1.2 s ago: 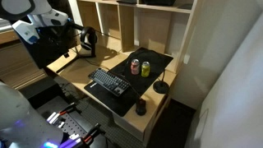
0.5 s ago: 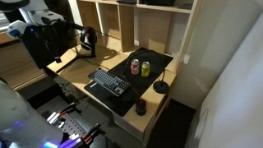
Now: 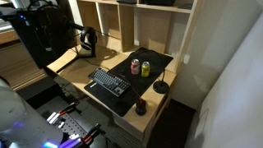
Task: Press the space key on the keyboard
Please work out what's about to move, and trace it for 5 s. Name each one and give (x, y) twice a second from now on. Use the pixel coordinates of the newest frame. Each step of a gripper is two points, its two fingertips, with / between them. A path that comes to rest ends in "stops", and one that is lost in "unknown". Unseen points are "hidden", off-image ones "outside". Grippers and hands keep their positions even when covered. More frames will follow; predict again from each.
gripper: (54, 55)/(53, 50) (56, 42)/(57, 35) (60, 61)/(63, 55) (67, 71)/(71, 65) (72, 78)/(78, 70) (76, 81)/(84, 74) (80, 85)/(89, 78) (83, 87)/(92, 80) (86, 87)/(95, 79) (87, 87)/(96, 80) (89, 88)/(97, 80)

